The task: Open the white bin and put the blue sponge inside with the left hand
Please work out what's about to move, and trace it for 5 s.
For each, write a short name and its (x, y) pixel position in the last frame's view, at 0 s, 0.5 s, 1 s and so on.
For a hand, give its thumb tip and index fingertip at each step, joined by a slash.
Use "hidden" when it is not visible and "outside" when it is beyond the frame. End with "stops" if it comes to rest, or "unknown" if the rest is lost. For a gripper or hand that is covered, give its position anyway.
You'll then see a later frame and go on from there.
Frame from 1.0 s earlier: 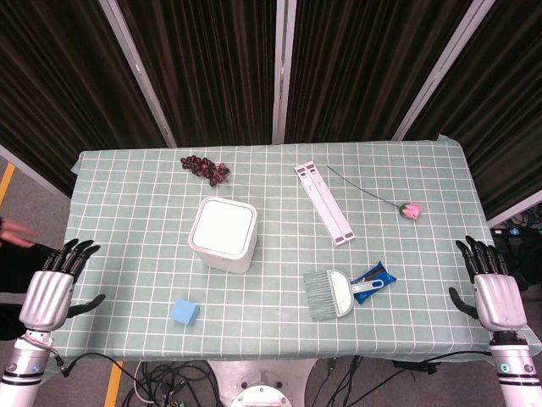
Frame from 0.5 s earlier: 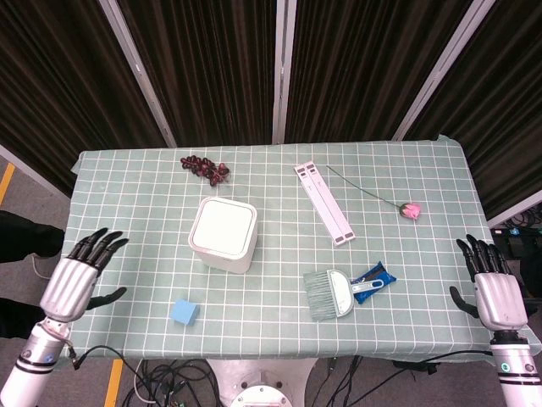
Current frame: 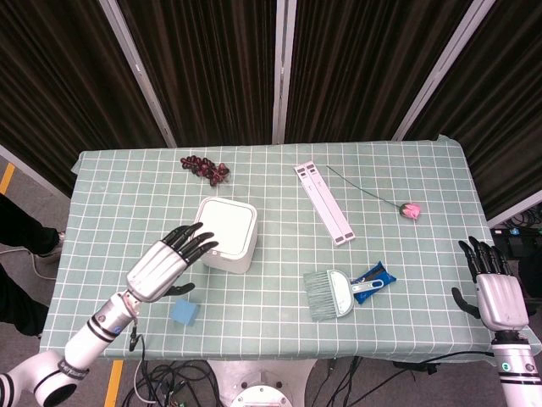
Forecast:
blue sponge cube: (185, 312) (185, 312) (185, 312) (185, 312) (185, 312) (185, 312) (180, 307) (171, 277) (188, 236) (226, 232) (236, 239)
left robot hand: (194, 285)/(218, 243) (204, 283)/(230, 244) (179, 283)/(198, 240) (144, 296)/(154, 247) (175, 333)/(197, 290) (183, 329)/(202, 297) (180, 320)/(191, 296) (173, 291)/(180, 265) (191, 252)/(198, 223) (200, 249)/(210, 210) (172, 260)/(181, 204)

